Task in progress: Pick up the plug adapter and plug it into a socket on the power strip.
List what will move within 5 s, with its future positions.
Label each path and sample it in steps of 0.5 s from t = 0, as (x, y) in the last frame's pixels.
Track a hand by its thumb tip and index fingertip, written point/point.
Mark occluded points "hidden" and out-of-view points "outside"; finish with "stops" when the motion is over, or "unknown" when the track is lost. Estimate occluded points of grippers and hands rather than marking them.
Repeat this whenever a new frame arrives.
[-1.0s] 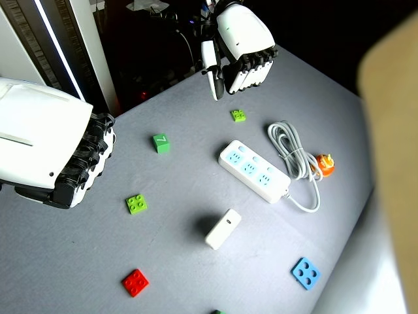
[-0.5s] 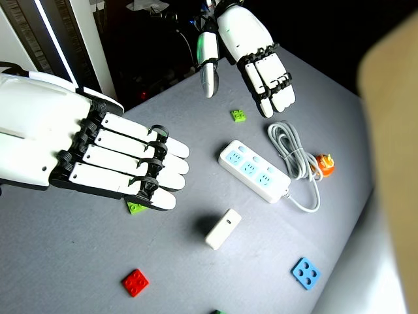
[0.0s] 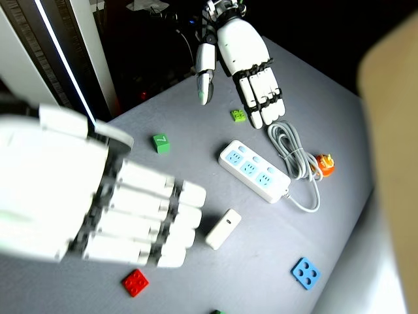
white plug adapter: (223, 229) (223, 229) hidden hidden (223, 229) (223, 229) (223, 229) (227, 231) (226, 230) hidden (277, 180)
left robot hand: (129, 148)/(204, 196) (146, 207)/(229, 255) (172, 209)/(248, 247) (199, 212)/(266, 238) (206, 219)/(264, 241) (209, 221)/(260, 243) (212, 222)/(252, 242) (218, 225)/(241, 238) (227, 219)/(247, 229) (266, 192)/(288, 201) (270, 172)/(291, 180)
right robot hand: (203, 103)/(258, 128) (195, 113)/(244, 136) (189, 118)/(237, 142) (183, 123)/(231, 148) (180, 130)/(228, 155) (180, 135)/(227, 159) stops

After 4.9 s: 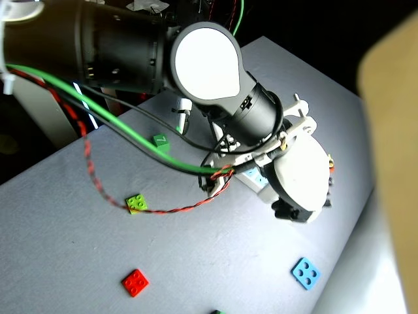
white plug adapter: (278, 183) (274, 169) (273, 172) (271, 175) (270, 176) (269, 177) stops
left robot hand: (271, 174)/(292, 183) (266, 162)/(287, 169) (265, 165)/(286, 172) (264, 167)/(284, 175) (263, 169)/(283, 176) (262, 169)/(282, 177) (261, 169)/(281, 177) (260, 169)/(280, 177) (259, 169)/(281, 178) (257, 166)/(287, 175) (255, 160)/(299, 169)
right robot hand: (180, 135)/(226, 160) (181, 136)/(227, 160) (181, 136)/(227, 160) (182, 137)/(227, 160) (182, 137)/(227, 160) (182, 137)/(228, 160) (183, 137)/(228, 160) (184, 137)/(228, 160) (184, 138)/(228, 160) (185, 137)/(231, 158) (188, 133)/(236, 155)

